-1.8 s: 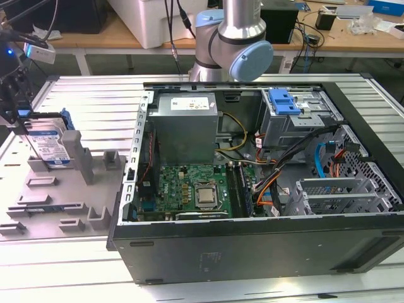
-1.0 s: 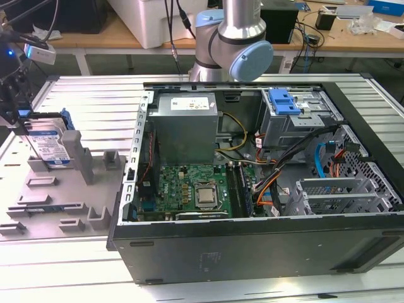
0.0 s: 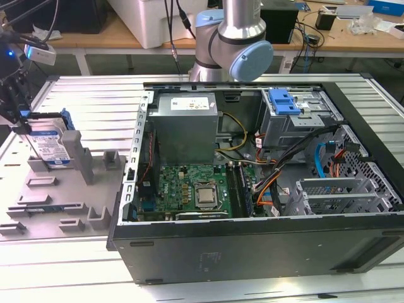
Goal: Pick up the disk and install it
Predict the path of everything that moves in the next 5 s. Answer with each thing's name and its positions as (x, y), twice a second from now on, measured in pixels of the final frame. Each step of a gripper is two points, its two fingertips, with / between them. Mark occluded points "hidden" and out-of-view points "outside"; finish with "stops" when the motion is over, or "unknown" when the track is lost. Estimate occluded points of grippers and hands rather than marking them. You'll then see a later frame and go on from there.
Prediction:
hard disk in blue caddy: (49, 140) (49, 140) (49, 140) (49, 139) (48, 138) (47, 137) (46, 136) (46, 135) (45, 134) (44, 132) (42, 129)
gripper: (27, 126)/(21, 135) (27, 126)/(21, 135) (27, 126)/(21, 135) (26, 125)/(21, 134) (25, 124)/(19, 132) (24, 122)/(18, 131) (23, 121)/(17, 130) (22, 120)/(16, 129) (22, 119)/(16, 127) (21, 117)/(15, 125) (20, 114)/(13, 123)

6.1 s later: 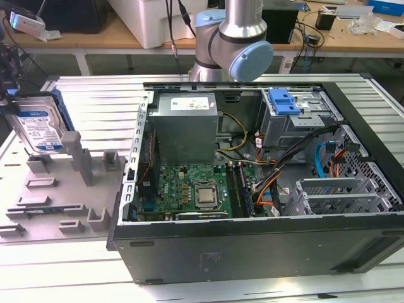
hard disk in blue caddy: (39, 124) (37, 121) (36, 117) (34, 115) (32, 111) (30, 105) (27, 99) (24, 93) (21, 87) (19, 81) (17, 76)
gripper: (15, 106)/(8, 115) (12, 102)/(5, 110) (11, 99)/(4, 107) (9, 96)/(2, 104) (6, 92)/outside (3, 87)/outside outside outside outside outside outside

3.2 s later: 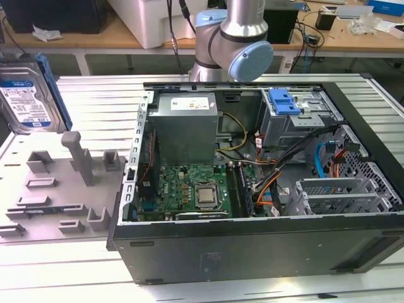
hard disk in blue caddy: (25, 97) (23, 91) (21, 85) (18, 79) (16, 74) (15, 69) (13, 64) (12, 61) (12, 60) (13, 58) (17, 58)

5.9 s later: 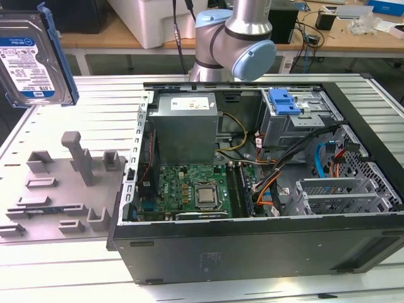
hard disk in blue caddy: (28, 60) (36, 61) (45, 62) (56, 64) (69, 66) (83, 68) (94, 69) (104, 71) (114, 73) (124, 75) (134, 76)
gripper: outside (3, 35)/outside (11, 36)/(2, 43) (23, 37)/(14, 45) (39, 39)/(31, 47) (51, 41)/(44, 49) (63, 43)/(56, 51) (73, 44)/(68, 52) (84, 46)/(79, 54) (96, 48)/(92, 57) (107, 50)/(104, 59)

